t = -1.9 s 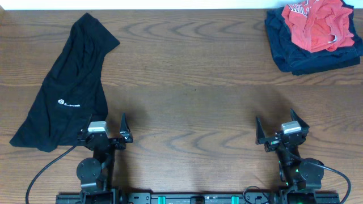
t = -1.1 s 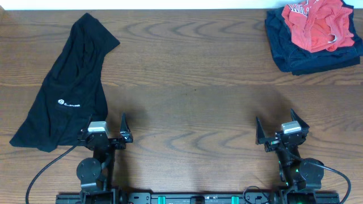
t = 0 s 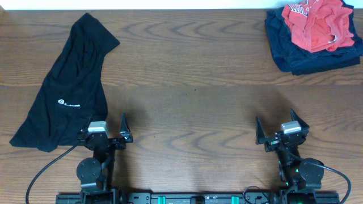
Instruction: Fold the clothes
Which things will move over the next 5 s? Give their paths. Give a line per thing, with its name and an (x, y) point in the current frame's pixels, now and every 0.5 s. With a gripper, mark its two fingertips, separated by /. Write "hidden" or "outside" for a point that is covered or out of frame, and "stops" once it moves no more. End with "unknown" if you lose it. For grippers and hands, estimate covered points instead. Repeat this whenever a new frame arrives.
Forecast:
robot's left gripper: (94, 115)/(125, 114) (94, 115)/(125, 114) (94, 115)/(125, 114) (94, 115)/(125, 114) (94, 115)/(125, 114) (94, 115)/(125, 114) (94, 115)/(125, 114) (88, 99)/(120, 97) (96, 73)/(125, 73) (69, 78)/(94, 69) (49, 96)/(71, 82)
robot's right gripper: (258, 117)/(289, 109) (258, 117)/(289, 109) (258, 117)/(289, 109) (258, 117)/(289, 109) (258, 117)/(290, 110) (259, 116)/(291, 109) (259, 114)/(292, 105) (256, 93)/(288, 80) (248, 56)/(275, 48) (244, 55)/(269, 48) (243, 58)/(267, 52)

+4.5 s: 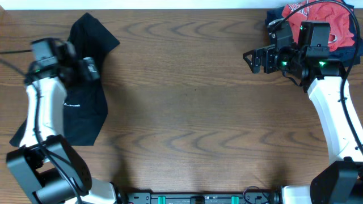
black shirt with white logo: (69, 91) (72, 90) (75, 90) (81, 86) (99, 80) (110, 79) (122, 79) (146, 65) (152, 65) (149, 65) (146, 65)
robot's left gripper: (69, 78)/(94, 69) (49, 96)/(71, 82) (62, 99)/(66, 96) (66, 84)/(66, 83) (98, 60)/(98, 59) (130, 50)/(131, 50) (169, 40)/(169, 40) outside outside outside outside
robot's right gripper: (244, 55)/(269, 48) (243, 58)/(267, 52) (242, 58)/(263, 53) (242, 57)/(263, 52) (239, 59)/(259, 53) (190, 65)/(206, 55) (219, 48)/(239, 43) (228, 50)/(247, 47) (184, 69)/(200, 59) (152, 88)/(168, 72) (147, 79)/(165, 69)

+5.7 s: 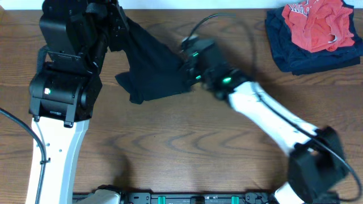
black shirt with white logo: (152, 65) (159, 62) (175, 63) (195, 70) (199, 78) (185, 83) (171, 83) (162, 81) (154, 80) stops
robot's left gripper: outside (108, 4)/(109, 4) (129, 7)/(131, 7) (118, 19)/(119, 19) (134, 15)/(134, 15) (120, 9)/(121, 9) (95, 2)/(96, 2) (68, 8)/(69, 8) (69, 13)/(70, 13) (72, 23)/(73, 23) (75, 35)/(76, 35)
robot's right gripper: (183, 63)/(183, 63) (198, 50)/(198, 50) (229, 34)/(229, 34) (278, 16)/(278, 16) (234, 10)/(234, 10) (219, 29)/(232, 27) (177, 77)/(193, 68) (145, 124)/(157, 109) (165, 130)/(178, 115) (180, 110)/(193, 99) (184, 99)/(198, 89)

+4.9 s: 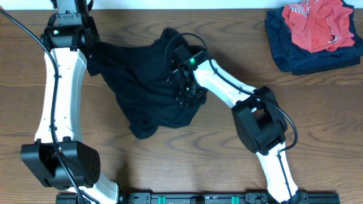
black shirt with white logo: (151, 80) (162, 74) (172, 67) (173, 67) (173, 67) (170, 68) (165, 69) (162, 69) (162, 69) (161, 69) (159, 66)
robot's left gripper: (74, 32)/(75, 32) (84, 38)/(85, 38) (85, 35)/(86, 35) (85, 34)/(86, 34) (85, 34)/(86, 34) (84, 34)/(84, 34) (71, 35)/(71, 35) stops
robot's right gripper: (182, 106)/(195, 96) (217, 74)/(234, 67) (202, 79)/(218, 69) (180, 112)/(192, 102) (177, 110)/(188, 102) (198, 107)/(204, 104) (240, 70)/(247, 69) (197, 99)/(208, 93) (183, 119)/(191, 110) (178, 121)/(183, 114) (197, 111)/(197, 111)

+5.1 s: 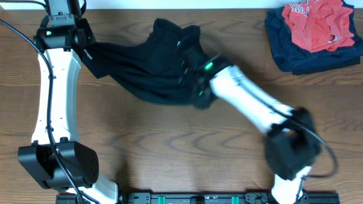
black shirt with white logo: (159, 65) (173, 56) (174, 73) (187, 108) (174, 87) (177, 71) (176, 73) stops
robot's left gripper: (71, 35)/(72, 35) (46, 17)/(47, 17) (22, 37)/(23, 37) (12, 68)/(13, 68) (50, 21)/(51, 21) (92, 3)/(92, 3) (98, 5)/(107, 2) (85, 20)/(114, 15) (95, 75)/(125, 70) (103, 98)/(127, 91) (108, 107)/(123, 100)
robot's right gripper: (205, 96)/(205, 96) (265, 45)/(265, 45) (315, 39)/(315, 39) (313, 60)/(313, 60) (277, 41)/(277, 41) (249, 27)/(249, 27) (220, 20)/(232, 16) (231, 32)/(256, 27) (242, 54)/(270, 53) (240, 74)/(265, 73) (240, 74)/(264, 73)

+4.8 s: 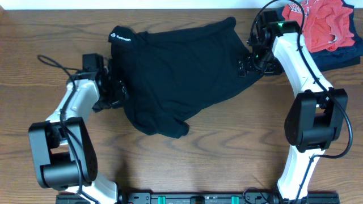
black shirt with white logo: (176, 75) (176, 75) (176, 75) (176, 75) (176, 75) (174, 75) (169, 76) (164, 76) stops
robot's left gripper: (106, 104)/(125, 96) (112, 104)/(120, 100) (109, 102)/(117, 99) (110, 104)/(118, 101) (115, 104)/(115, 103) (98, 100)/(98, 100) (71, 97)/(83, 90) (82, 86)/(106, 75) (156, 101)/(179, 112) (156, 123)/(174, 132) (158, 133)/(159, 134)
robot's right gripper: (240, 75)/(264, 74) (240, 73)/(263, 73) (240, 73)/(263, 73) (240, 73)/(263, 73) (240, 73)/(263, 73) (240, 73)/(263, 73) (240, 73)/(263, 73) (244, 78)/(268, 78) (249, 73)/(274, 74) (249, 72)/(274, 73) (249, 78)/(273, 78)

